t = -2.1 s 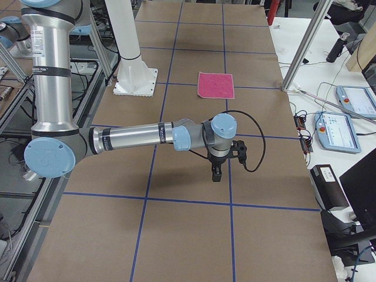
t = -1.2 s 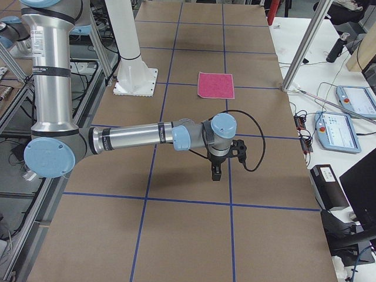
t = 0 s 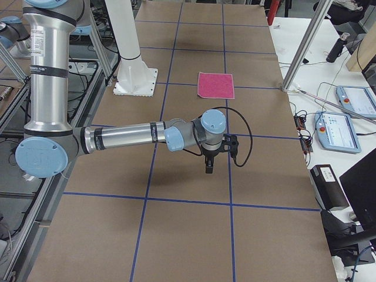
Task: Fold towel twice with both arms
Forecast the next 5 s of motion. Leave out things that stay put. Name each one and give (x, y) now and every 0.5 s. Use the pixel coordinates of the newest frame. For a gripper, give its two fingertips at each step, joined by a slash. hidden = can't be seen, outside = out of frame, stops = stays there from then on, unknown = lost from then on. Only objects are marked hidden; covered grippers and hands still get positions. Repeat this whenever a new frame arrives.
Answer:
robot's left gripper: outside/(212, 3) (212, 2)/(212, 6) (213, 5)/(213, 8) (215, 18)/(217, 21) (215, 34)/(218, 37) (210, 48)/(215, 51) stops
robot's right gripper: (209, 152)/(208, 169) (209, 132)/(208, 148) (212, 104)/(208, 117) (207, 87)/(201, 98) (205, 83)/(199, 93) (206, 86)/(198, 95) (205, 90)/(199, 96) (204, 92)/(200, 96) stops

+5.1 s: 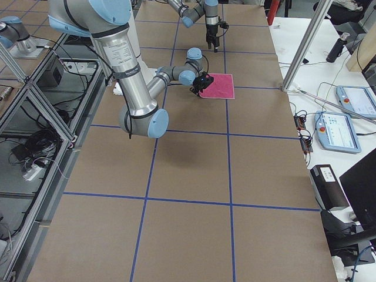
robot's left gripper: (209, 50)/(215, 53) (209, 50)/(215, 53) (209, 50)/(215, 53) (209, 51)/(214, 54) (209, 51)/(214, 54) (206, 55)/(212, 58) (197, 65)/(203, 68) (193, 71)/(196, 73) stops
robot's right gripper: (202, 92)/(198, 95) (201, 93)/(198, 96) (201, 93)/(199, 95) (201, 93)/(199, 95) (200, 95)/(200, 95) (195, 93)/(195, 93) (192, 92)/(192, 92) stops

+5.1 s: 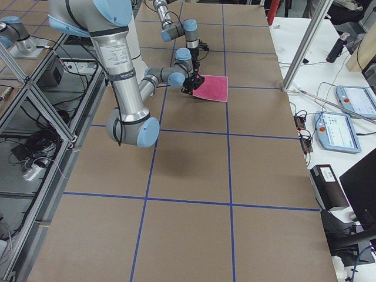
pink and grey towel: (210, 87) (208, 86) (205, 85) (202, 84) (199, 84) (197, 84) (195, 85) (196, 86) (198, 87) stops
robot's left gripper: (194, 74)/(195, 74) (195, 73)/(195, 73) (192, 68)/(192, 68) (186, 65)/(186, 65) (184, 66)/(184, 66) (183, 66)/(183, 66) (182, 67)/(182, 67) (182, 67)/(182, 67) (189, 69)/(189, 69) (196, 70)/(196, 70) (201, 69)/(201, 69)
robot's right gripper: (191, 94)/(191, 94) (191, 94)/(191, 94) (189, 92)/(189, 92) (185, 90)/(185, 90) (181, 89)/(181, 89) (177, 89)/(177, 89) (175, 89)/(175, 89) (175, 89)/(175, 89) (188, 91)/(188, 91) (198, 93)/(198, 93) (204, 95)/(204, 95)

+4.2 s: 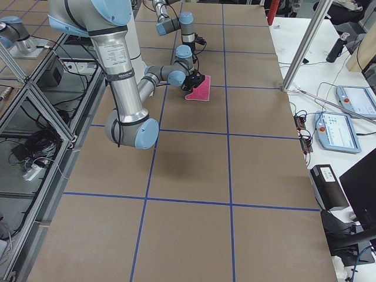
robot's left gripper: (191, 70)/(191, 70) (198, 70)/(198, 70) (202, 70)/(202, 70) (206, 72)/(206, 72) (209, 72)/(209, 72) (209, 72)/(209, 72) (208, 72)/(208, 72) (208, 72)/(208, 72) (208, 72)/(209, 72) (207, 70)/(211, 72) (209, 69)/(213, 70)
robot's right gripper: (191, 91)/(191, 91) (201, 93)/(201, 93) (204, 95)/(204, 95) (205, 95)/(205, 95) (205, 95)/(205, 95) (206, 96)/(206, 96) (206, 96)/(206, 96) (208, 95)/(207, 96) (209, 94)/(206, 97) (209, 93)/(206, 96) (205, 92)/(200, 95)

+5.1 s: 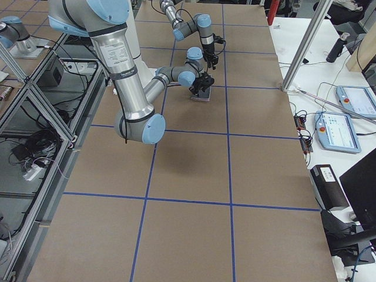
pink and grey towel: (201, 87) (201, 87) (201, 87) (201, 87) (201, 87) (199, 87) (194, 88) (189, 89) stops
robot's left gripper: (210, 68)/(213, 70) (210, 66)/(216, 68) (210, 66)/(215, 68) (210, 66)/(215, 68) (210, 66)/(215, 68) (210, 66)/(215, 68) (209, 65)/(215, 67) (209, 65)/(214, 67) (208, 65)/(214, 67) (203, 68)/(208, 70) (195, 74)/(199, 76)
robot's right gripper: (203, 92)/(198, 96) (198, 93)/(191, 97) (196, 94)/(189, 98) (195, 95)/(188, 99) (193, 97)/(190, 99) (192, 96)/(192, 96) (186, 92)/(186, 92) (172, 87)/(172, 87) (173, 85)/(167, 88) (187, 81)/(175, 87) (200, 81)/(189, 89)

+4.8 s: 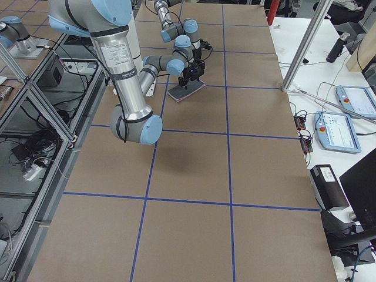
robot's left gripper: (197, 72)/(201, 75) (193, 75)/(196, 77) (193, 76)/(195, 77) (193, 76)/(195, 77) (194, 77)/(194, 77) (194, 76)/(194, 76) (193, 76)/(195, 77) (193, 76)/(194, 77) (193, 76)/(194, 77) (193, 77)/(193, 77) (197, 76)/(197, 76)
robot's right gripper: (197, 81)/(186, 89) (202, 81)/(191, 88) (203, 81)/(192, 88) stops

